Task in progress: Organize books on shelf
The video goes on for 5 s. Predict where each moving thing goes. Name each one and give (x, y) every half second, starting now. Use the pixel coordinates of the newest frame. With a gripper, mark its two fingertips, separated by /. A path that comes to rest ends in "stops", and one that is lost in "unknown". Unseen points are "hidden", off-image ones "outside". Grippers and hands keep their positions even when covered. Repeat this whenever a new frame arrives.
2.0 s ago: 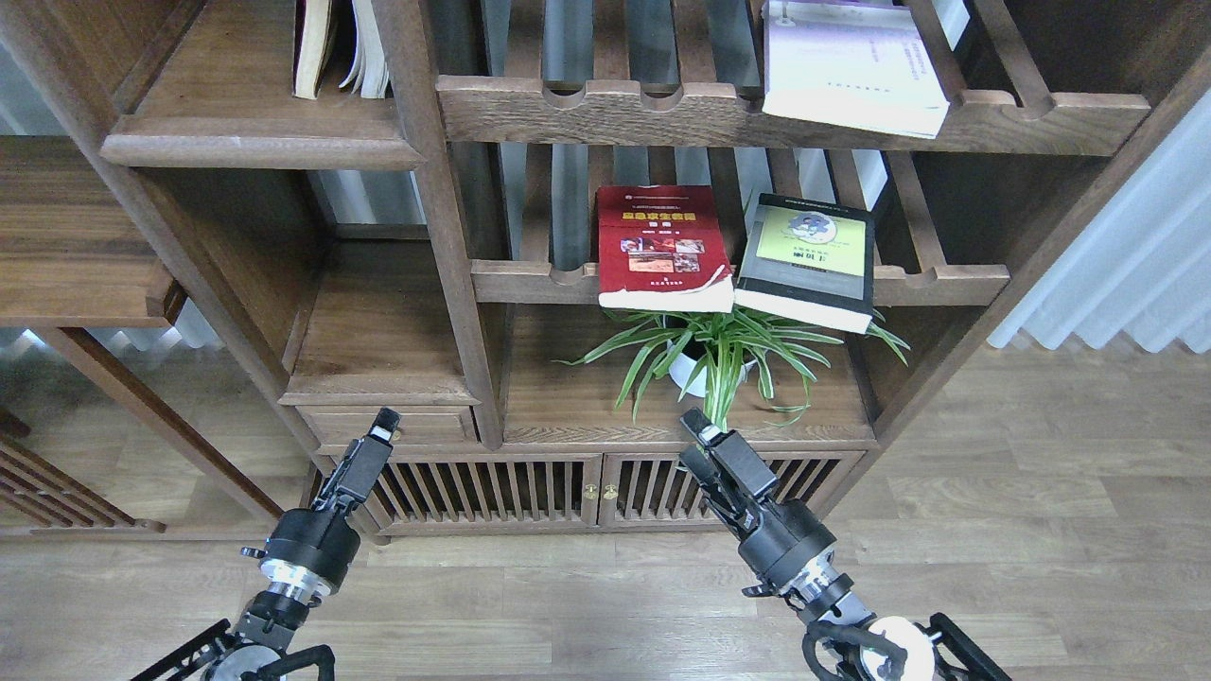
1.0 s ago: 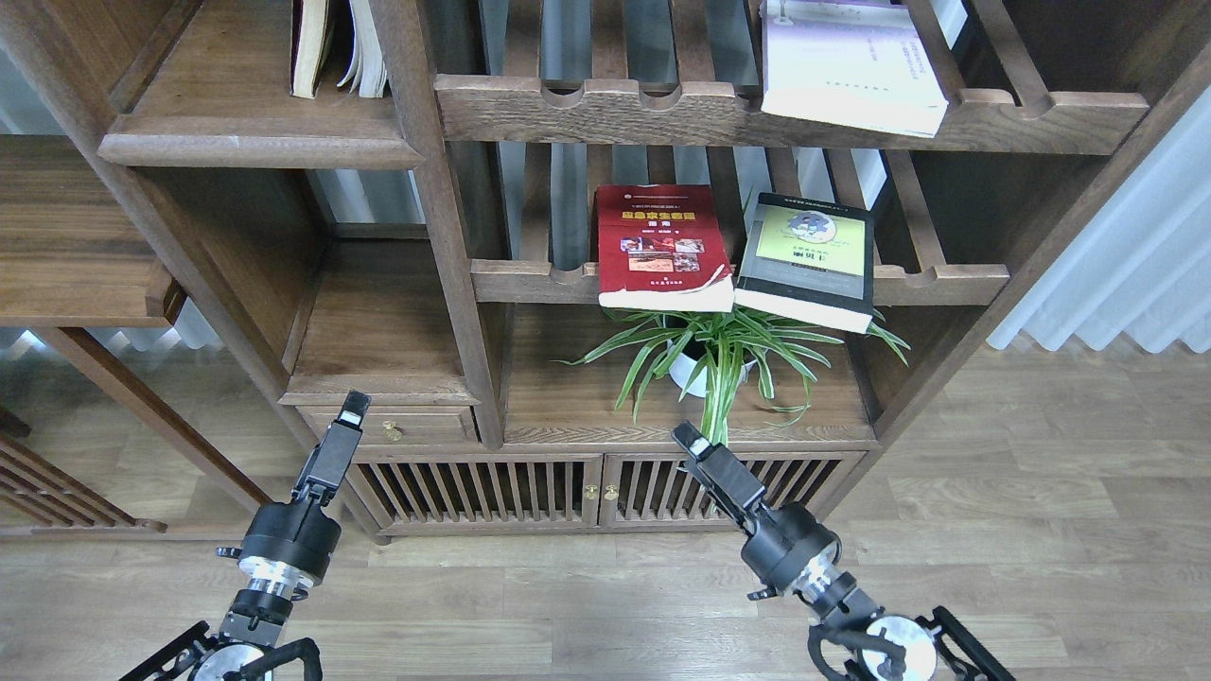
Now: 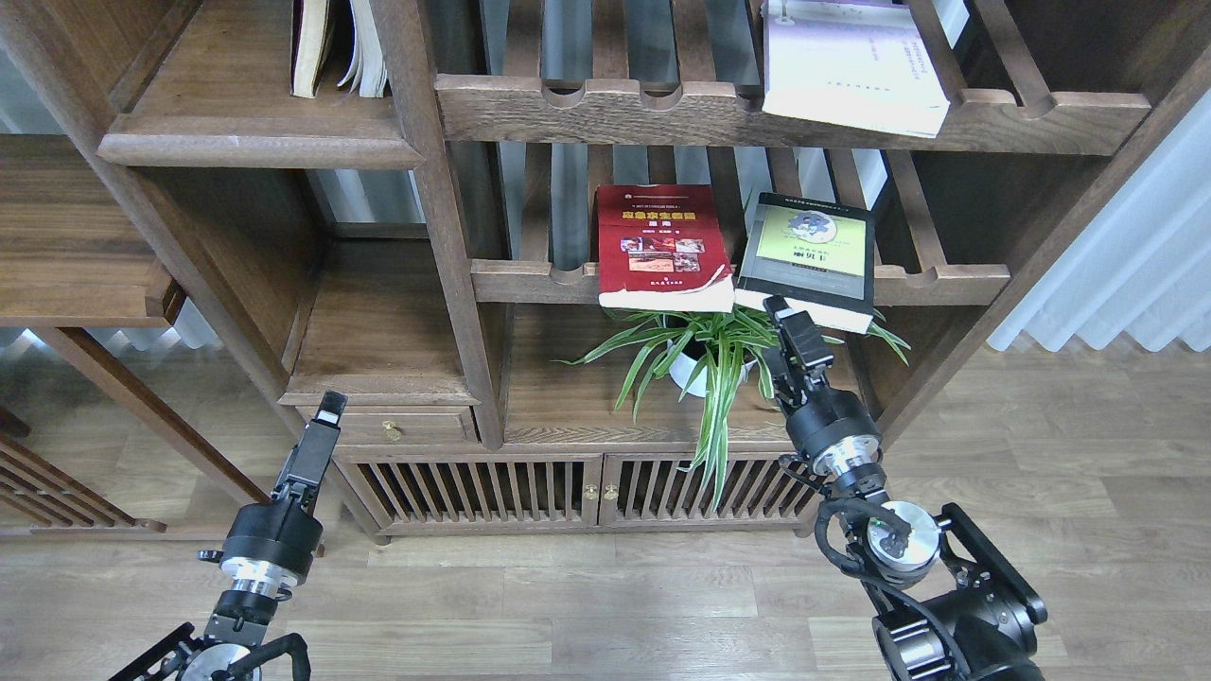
green and grey book: (808, 261) (808, 261) (808, 261) (804, 255) (819, 237) (698, 311) (637, 345) (575, 373) (539, 389) stops
robot's left gripper: (301, 394)/(380, 427) (290, 398)/(370, 430) (289, 398)/(369, 429) (288, 399)/(368, 430) (288, 407)/(368, 437) (309, 405)/(386, 439) (265, 343)/(346, 378) (332, 392)/(392, 443) (390, 308)/(458, 364) (239, 288)/(334, 328) (322, 302)/(402, 355)
robot's right gripper: (797, 311)/(725, 337) (839, 298)/(772, 311) (820, 295)/(787, 300) (818, 291)/(814, 291) (838, 269)/(835, 269) (738, 344)/(734, 345) (629, 417)/(625, 419) (611, 431)/(606, 434) (566, 414)/(562, 417) (586, 405)/(581, 409) (574, 414)/(567, 420)

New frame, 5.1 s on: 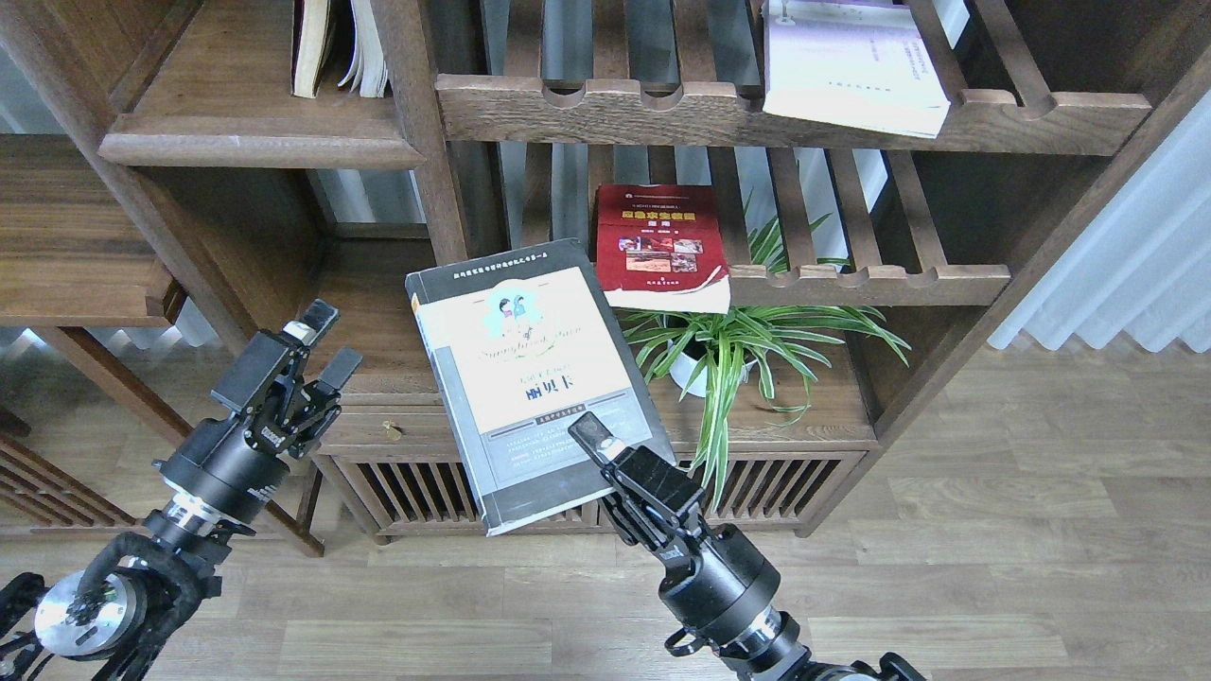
green and grey book: (539, 386) (520, 421) (505, 454) (505, 459) (506, 466) (496, 465) (414, 414) (229, 283) (115, 91) (75, 9) (132, 7)
robot's left gripper: (327, 306)/(407, 358) (352, 339)/(423, 401) (432, 385)/(495, 451) (460, 388)/(508, 437) (477, 399)/(490, 414) (495, 412)/(495, 412) (378, 356)/(378, 356) (146, 143)/(146, 143) outside outside outside
robot's right gripper: (573, 415)/(566, 421) (555, 452)/(548, 459) (542, 474)/(534, 483) (535, 485)/(526, 495) (535, 488)/(526, 500) (543, 488)/(528, 506) (583, 454)/(515, 534) (590, 464)/(525, 541) stops

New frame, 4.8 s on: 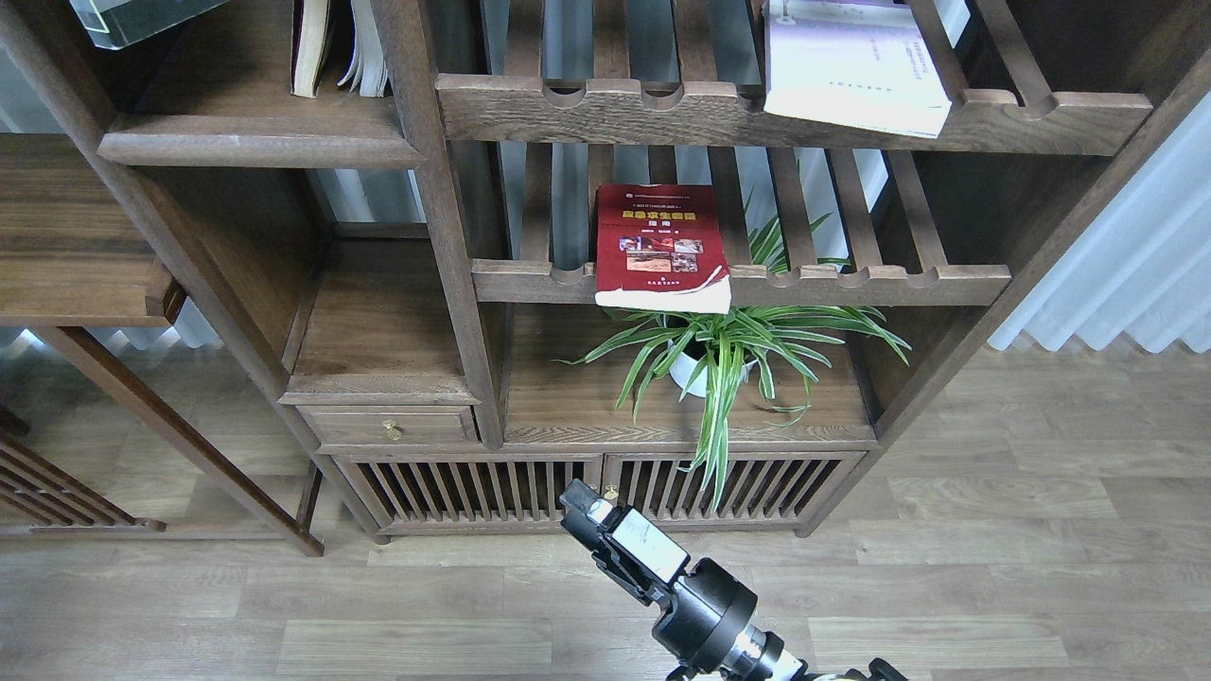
green and grey book: (144, 9) (117, 4) (142, 4) hidden (227, 2) (245, 6) (239, 9) (198, 4) (214, 13) (242, 21) (266, 29)
robot's right gripper: (595, 459)/(530, 534) (593, 449)/(527, 525) (593, 442)/(527, 518) (613, 384)/(543, 455) (639, 348)/(563, 412) (651, 321)/(573, 382) (663, 306)/(583, 365) (668, 302)/(588, 360) (673, 296)/(592, 352) stops

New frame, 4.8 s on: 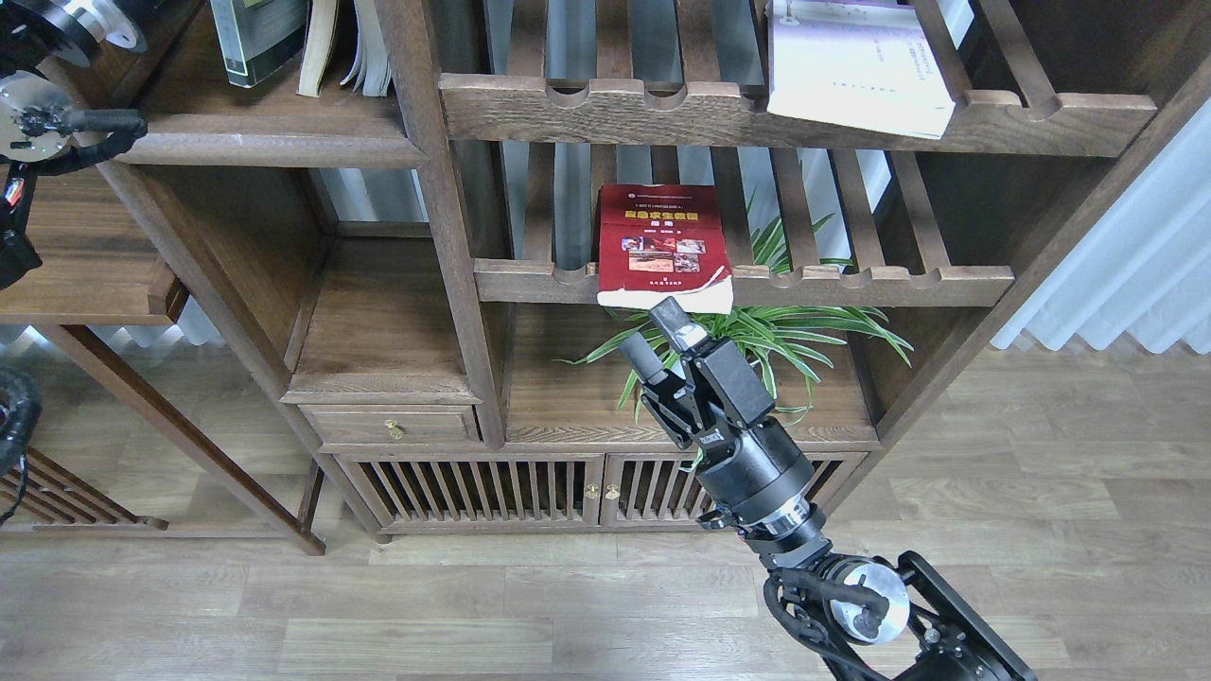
green and grey book: (261, 26) (275, 35) (281, 43) stops
robot's left gripper: outside outside outside outside outside outside outside/(245, 61) (229, 96)/(282, 185) (246, 88)/(305, 175) stops
robot's right gripper: (676, 289)/(594, 344) (678, 287)/(595, 342) (679, 287)/(596, 341) (685, 284)/(602, 337) (686, 283)/(603, 336) (692, 280)/(609, 332) (686, 269)/(602, 324) (785, 135)/(688, 172) (811, 110)/(723, 136) (862, 84)/(789, 94) (856, 87)/(792, 94)

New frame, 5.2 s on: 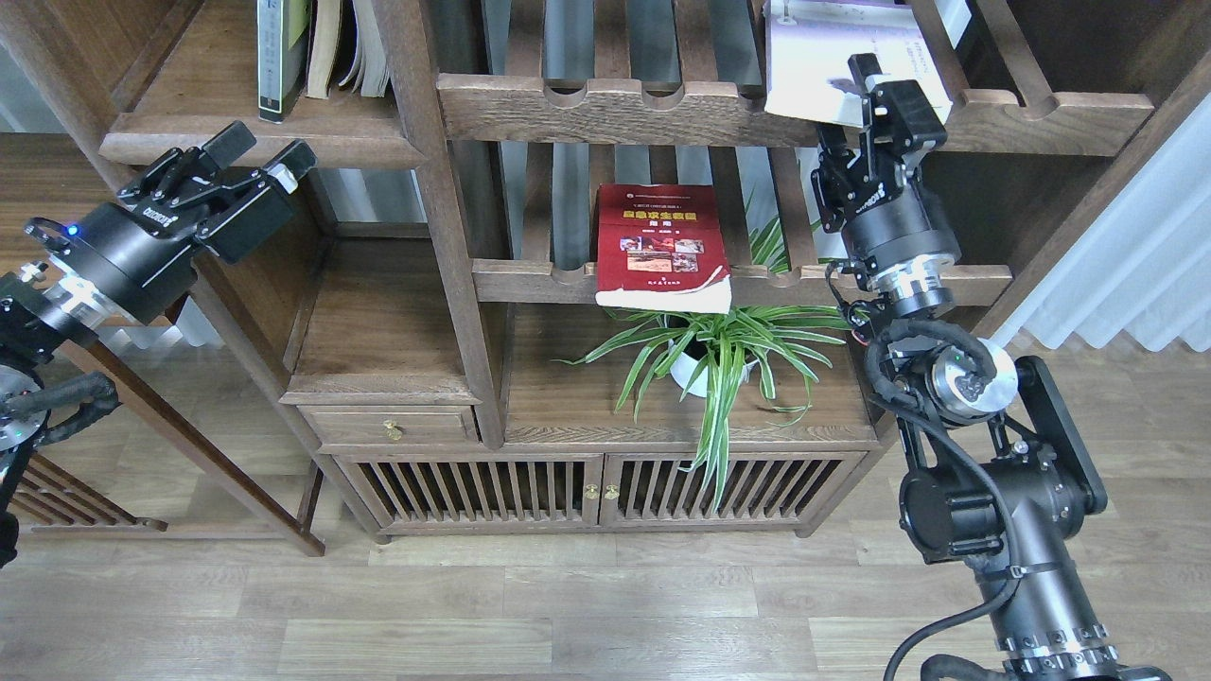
pale lavender book: (853, 64) (883, 62) (923, 58) (849, 148) (651, 313) (618, 368) (605, 391) (609, 384) (614, 359) (603, 341) (495, 248)
robot's left gripper: (256, 89)/(314, 175) (260, 90)/(317, 174) (251, 102)/(316, 189) (339, 171)/(419, 237) (438, 240)/(509, 285) (516, 275)/(571, 318) (549, 328)/(574, 348) (563, 344)/(564, 345) (556, 329)/(556, 329) (538, 341)/(538, 341) (445, 241)/(445, 241)
robot's right gripper: (868, 83)/(804, 88) (859, 78)/(855, 78) (911, 56)/(909, 56) (814, 231)/(812, 232) (669, 367)/(666, 369) (590, 435)/(587, 437) (580, 443)/(577, 446) (580, 443)/(577, 446) (615, 415)/(612, 417) (681, 390)/(611, 436) (692, 398)/(619, 453)

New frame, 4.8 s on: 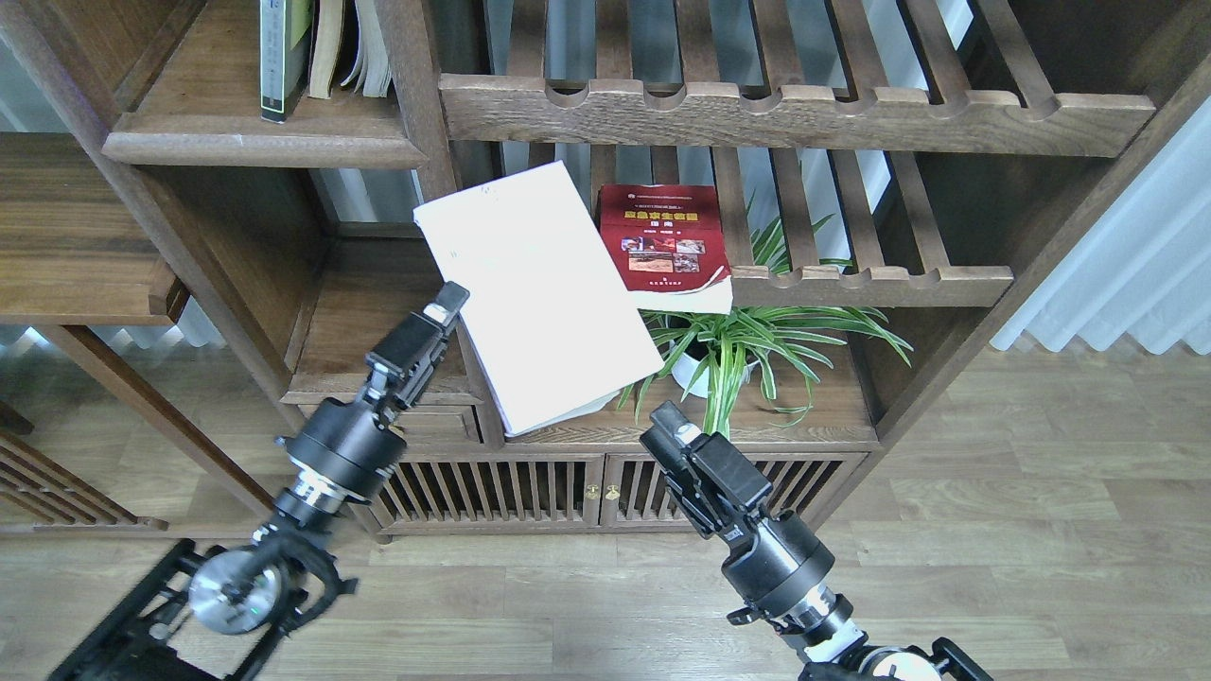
pale lavender book: (539, 299) (425, 167) (150, 77) (90, 30) (68, 20) (117, 13) (188, 8) (211, 51) (205, 62) (192, 64) (191, 64)
robot's left gripper: (477, 291)/(477, 291) (382, 101)/(382, 101) outside outside outside outside outside outside outside outside/(344, 43) (366, 301)/(410, 350)
robot's right gripper: (690, 394)/(617, 450) (693, 402)/(621, 456) (693, 390)/(621, 443) (688, 388)/(616, 440) (688, 389)/(615, 440) (669, 381)/(595, 434) (664, 384)/(590, 439) (639, 406)/(567, 466) (625, 422)/(556, 484) (639, 391)/(572, 447) (668, 366)/(603, 413)

